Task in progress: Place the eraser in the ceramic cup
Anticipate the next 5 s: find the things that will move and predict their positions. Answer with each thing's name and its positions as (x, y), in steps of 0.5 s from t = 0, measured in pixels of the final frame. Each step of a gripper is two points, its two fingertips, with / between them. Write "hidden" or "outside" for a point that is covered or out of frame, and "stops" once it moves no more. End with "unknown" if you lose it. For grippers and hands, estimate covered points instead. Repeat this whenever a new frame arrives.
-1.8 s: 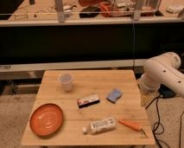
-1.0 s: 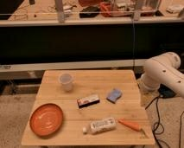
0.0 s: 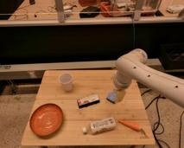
robot's right gripper: (118, 102)/(112, 82) (111, 104)/(104, 84) (108, 105)/(100, 86) (103, 107)/(95, 89) (101, 108)/(92, 91) (100, 108)/(91, 91) (100, 108)/(91, 91) (100, 108)/(91, 92) (100, 108)/(90, 92) (99, 108)/(89, 93) (98, 108)/(88, 94)

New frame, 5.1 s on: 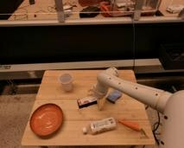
robot's right gripper: (98, 108)/(88, 94) (98, 108)/(87, 94) (98, 108)/(87, 95) (97, 109)/(86, 95) (97, 109)/(86, 96) (97, 109)/(85, 96) (96, 109)/(85, 96) (96, 109)/(84, 95) (96, 109)/(84, 96) (95, 109)/(83, 96) (95, 109)/(82, 97)

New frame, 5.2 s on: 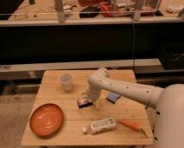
robot's right gripper: (95, 109)/(82, 97) (95, 109)/(81, 98) (94, 109)/(80, 98) (94, 109)/(80, 98) (94, 109)/(80, 98) (94, 109)/(80, 98) (94, 109)/(80, 99) (93, 109)/(80, 99) (92, 108)/(81, 99) (90, 107)/(82, 100) (88, 103)/(86, 102)

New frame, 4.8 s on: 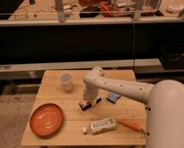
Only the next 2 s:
black and white eraser: (90, 102) (90, 101) (91, 98) (90, 93) (88, 87)
robot's right gripper: (89, 105)/(84, 102) (88, 102)/(87, 101) (88, 99)/(87, 98) (87, 94)/(86, 93) (85, 89)/(84, 88)

